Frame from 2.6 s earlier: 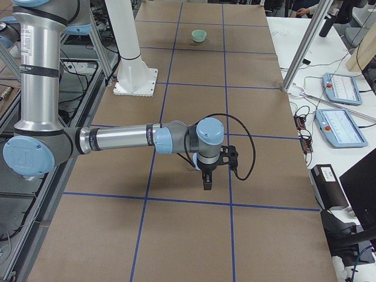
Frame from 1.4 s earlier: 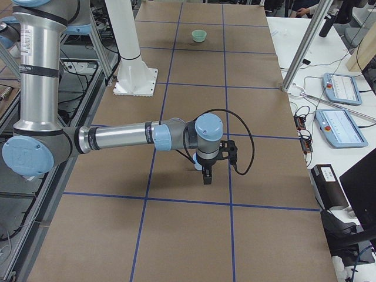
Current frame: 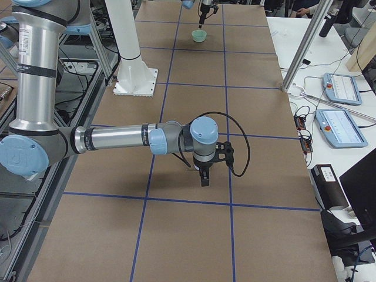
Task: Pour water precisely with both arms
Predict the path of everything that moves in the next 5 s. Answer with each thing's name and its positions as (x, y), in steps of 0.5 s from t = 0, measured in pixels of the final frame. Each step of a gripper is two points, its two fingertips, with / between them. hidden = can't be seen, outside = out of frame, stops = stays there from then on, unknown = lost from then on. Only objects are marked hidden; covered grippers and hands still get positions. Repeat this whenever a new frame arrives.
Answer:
mint green bowl: (199, 36) (199, 36) (203, 42) (208, 48) (212, 56) (217, 70) (218, 78) (216, 80) (214, 82) stops
robot's left gripper: (202, 25)/(200, 29) (202, 30)/(200, 33) (201, 33)/(201, 34) (209, 36)/(209, 36) (211, 54)/(211, 54) (216, 72)/(216, 72) (213, 77)/(213, 77) (213, 77)/(214, 78) (215, 67)/(217, 72) (212, 54)/(214, 59) (212, 51)/(215, 56)
robot's right gripper: (202, 163)/(204, 182) (202, 163)/(204, 183) (202, 163)/(204, 183) (202, 163)/(204, 183) (202, 165)/(204, 185) (203, 165)/(205, 184) (204, 164)/(207, 183) (204, 164)/(207, 183) (204, 162)/(207, 181) (193, 152)/(201, 169) (189, 152)/(197, 167)

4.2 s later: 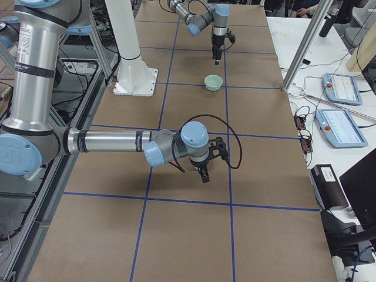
light blue cup: hidden hidden (200, 162) (201, 161) (202, 160) (203, 159) (203, 158) (203, 158) (203, 158) (203, 158) (205, 154)
robot's left gripper: (214, 61)/(217, 66) (212, 52)/(214, 57) (212, 51)/(215, 56) (212, 50)/(215, 55) (211, 49)/(214, 54) stops
robot's right gripper: (200, 159)/(205, 178) (190, 147)/(198, 163) (189, 156)/(197, 171) (188, 158)/(197, 172) (191, 157)/(200, 170) (195, 155)/(203, 168) (195, 157)/(204, 169) (198, 156)/(207, 168) (199, 155)/(207, 167) (199, 153)/(208, 166) (201, 152)/(208, 162)

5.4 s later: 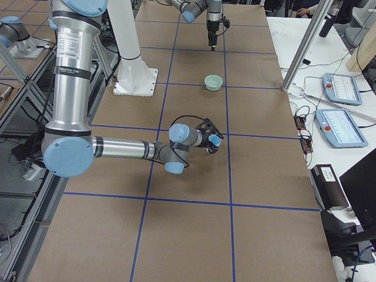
light blue cup: (214, 141) (216, 120) (219, 99) (217, 87) (215, 83) stops
robot's left gripper: (210, 47)/(213, 52) (215, 40)/(217, 44) (219, 34)/(221, 39) stops
robot's right gripper: (210, 139)/(217, 148) (225, 112)/(232, 120) (221, 90)/(228, 95) (212, 83)/(220, 84) (213, 83)/(221, 81) (210, 83)/(218, 79) (210, 82)/(217, 77) (211, 82)/(219, 76) (212, 82)/(220, 77) (212, 80)/(220, 74) (212, 79)/(218, 75)

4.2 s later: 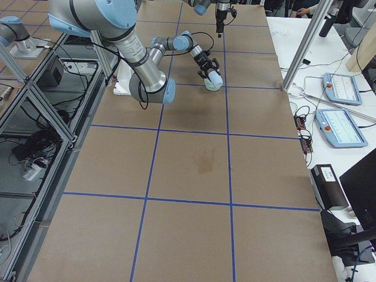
light blue cup: (215, 80) (215, 81) (214, 81) (214, 87) (216, 107) (215, 128) (213, 141) (210, 151) (209, 154) stops
robot's right gripper: (212, 82)/(220, 76) (212, 79)/(220, 73) (211, 80)/(217, 78) (213, 90)/(218, 92) (216, 101)/(221, 106) (215, 123)/(218, 131) (211, 140)/(212, 151) (210, 148)/(211, 160) (209, 148)/(209, 159) (207, 148)/(207, 160) (205, 150)/(205, 163)

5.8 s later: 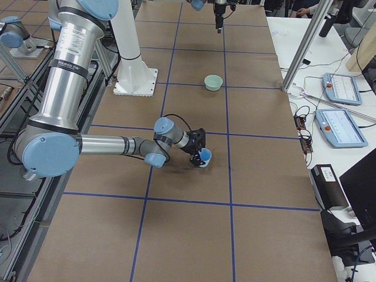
mint green bowl: (213, 83) (213, 83) (213, 83) (213, 83) (213, 83) (213, 83) (213, 82) (213, 80) (209, 55) (207, 39) (207, 34)
robot's left gripper: (217, 30)/(219, 34) (217, 31)/(219, 35) (216, 37)/(218, 42) (215, 55)/(218, 60) (212, 67)/(215, 73) (210, 73)/(212, 79) (210, 78)/(210, 78) (213, 67)/(213, 68) (208, 47)/(208, 48) (208, 33)/(208, 33) (208, 30)/(208, 30)
robot's right gripper: (204, 148)/(205, 164) (203, 146)/(204, 161) (203, 143)/(204, 159) (215, 141)/(217, 158) (222, 141)/(225, 159) (219, 144)/(224, 162) (217, 148)/(223, 166) stops

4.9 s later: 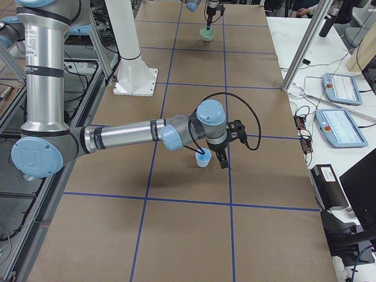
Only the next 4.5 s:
robot's left gripper: (208, 31)/(208, 31) (207, 29)/(207, 29) (211, 17)/(210, 21) outside/(213, 2) outside/(210, 0) outside/(207, 1) outside/(207, 1) outside/(205, 0) outside/(204, 1) outside/(202, 2)
robot's right gripper: (218, 147)/(224, 165) (218, 147)/(224, 165) (219, 146)/(225, 165) (222, 145)/(227, 163) (221, 148)/(226, 167) (217, 155)/(221, 174) (214, 163)/(216, 183) stops

